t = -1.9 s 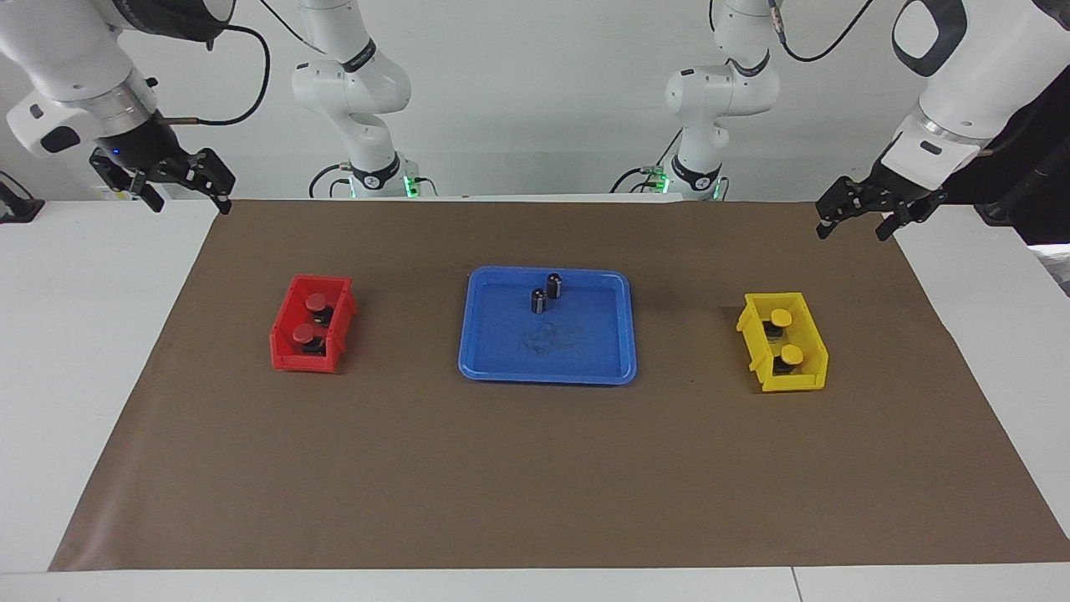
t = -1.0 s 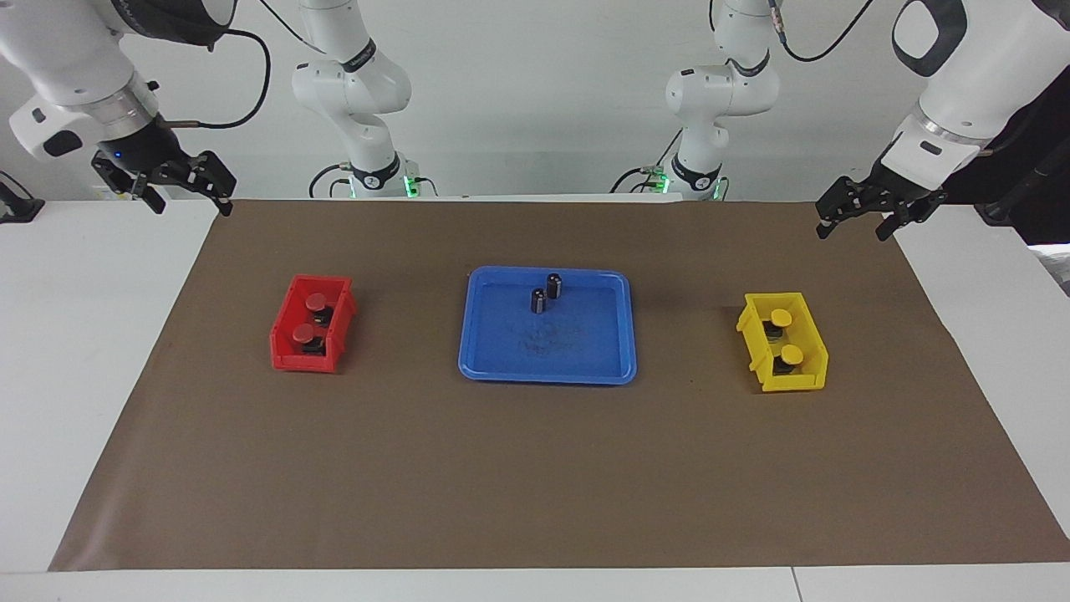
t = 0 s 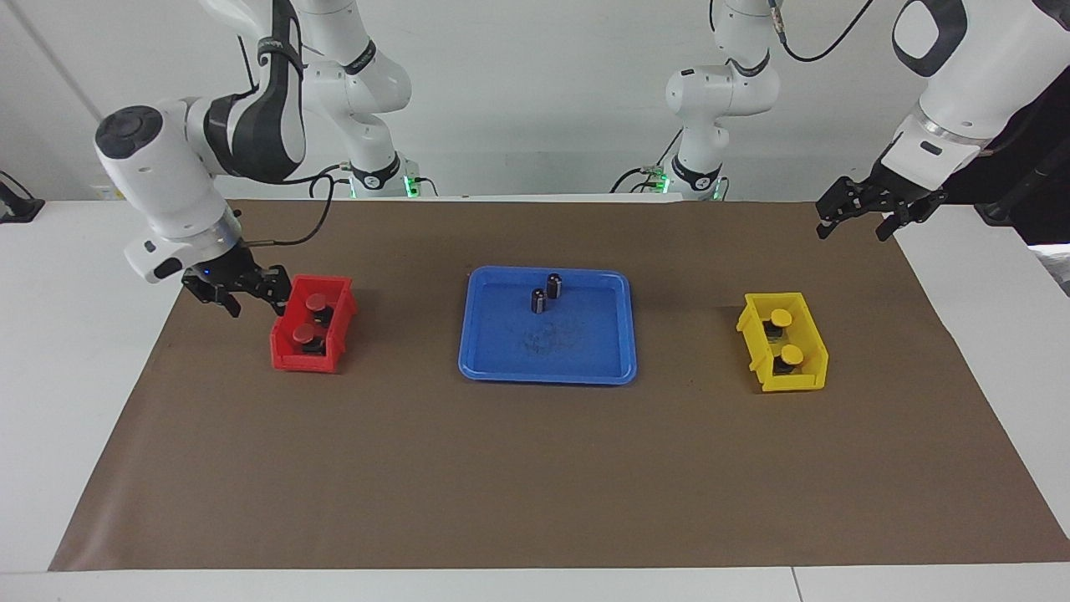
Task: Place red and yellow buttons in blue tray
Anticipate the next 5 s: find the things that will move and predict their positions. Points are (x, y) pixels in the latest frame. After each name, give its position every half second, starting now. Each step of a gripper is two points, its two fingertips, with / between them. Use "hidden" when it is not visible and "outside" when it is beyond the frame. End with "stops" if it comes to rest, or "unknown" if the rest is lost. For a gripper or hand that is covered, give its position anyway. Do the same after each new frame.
red push button: (308, 339) (308, 339) (308, 339) (308, 339) (303, 333) (308, 319) (411, 321) (511, 339) (534, 344) stops
robot's left gripper: (826, 234)/(881, 235) (826, 234)/(881, 235) (826, 234)/(881, 235) (826, 234)/(881, 235) (826, 234)/(881, 235) (825, 234)/(881, 235) (833, 261)/(885, 261) (800, 329)/(840, 328) (793, 355)/(825, 355) (784, 357)/(814, 356) (782, 357)/(810, 356)
robot's right gripper: (235, 311)/(280, 311) (271, 332)/(305, 332) (279, 335)/(311, 335) (284, 336)/(315, 336) (296, 336)/(316, 336) (264, 308)/(288, 307) (393, 313)/(417, 316) (504, 334)/(525, 338) (520, 339)/(540, 343) (520, 338)/(549, 342) (415, 326)/(451, 332)

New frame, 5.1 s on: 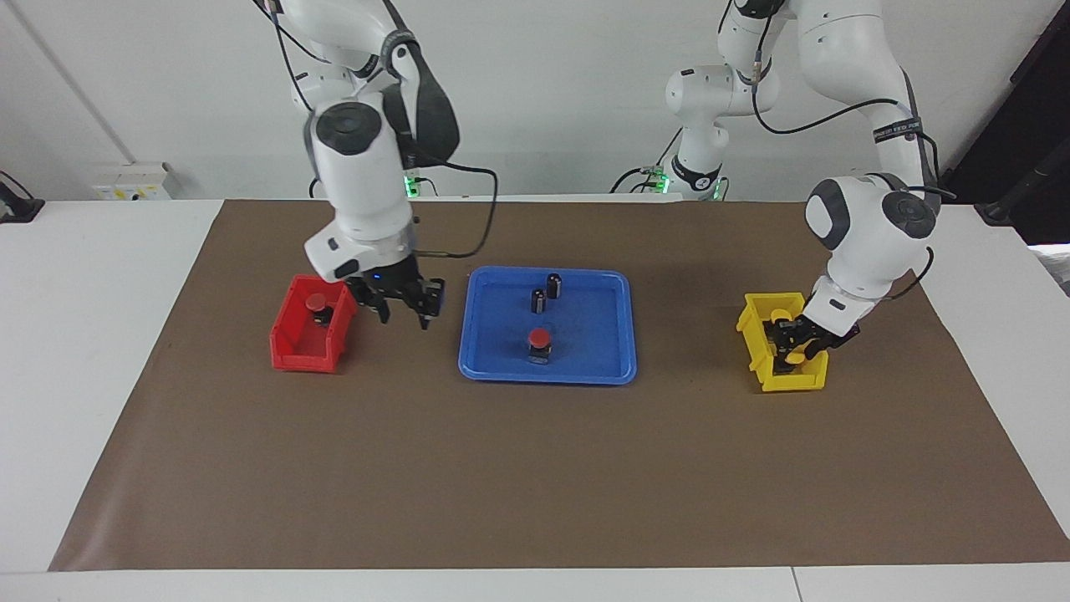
red push button: (319, 309) (319, 309) (319, 309) (319, 309) (319, 309) (316, 306) (315, 291) (367, 288) (489, 329) (485, 338) (487, 338)
yellow push button: (787, 360) (804, 338) (669, 325) (596, 328) (575, 336) stops
robot's left gripper: (782, 357)/(809, 356) (803, 336)/(825, 336) (653, 315)/(675, 314) (580, 325)/(601, 323) (566, 334)/(586, 332) (563, 339)/(598, 334) (601, 311)/(652, 305) (758, 265)/(816, 267) (802, 287)/(854, 289) (788, 311)/(821, 311) (773, 320)/(803, 319)
robot's right gripper: (386, 319)/(423, 325) (275, 288)/(309, 288) (287, 299)/(319, 299) (295, 309)/(327, 309) (300, 309)/(329, 308) (307, 309)/(326, 308) (284, 287)/(306, 286) (358, 281)/(383, 281) (482, 330)/(504, 332) (474, 335)/(494, 338) (473, 334)/(501, 337)

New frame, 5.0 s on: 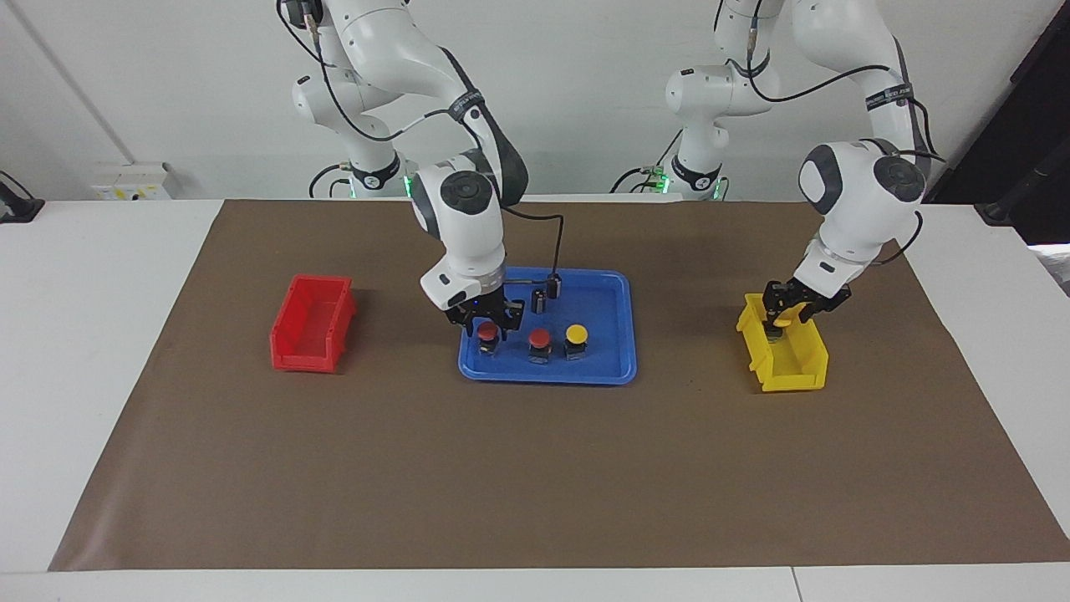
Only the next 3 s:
yellow push button: (777, 324) (777, 324) (761, 316) (688, 316) (618, 328) (611, 335) (610, 336)
robot's left gripper: (773, 320)/(803, 319) (772, 322)/(793, 322) (790, 307)/(813, 308) (667, 316)/(689, 315) (611, 324)/(632, 323) (600, 331)/(620, 331) (598, 333)/(626, 332)
robot's right gripper: (473, 334)/(501, 337) (375, 310)/(428, 320) (220, 227)/(280, 233) (179, 212)/(239, 216) stops

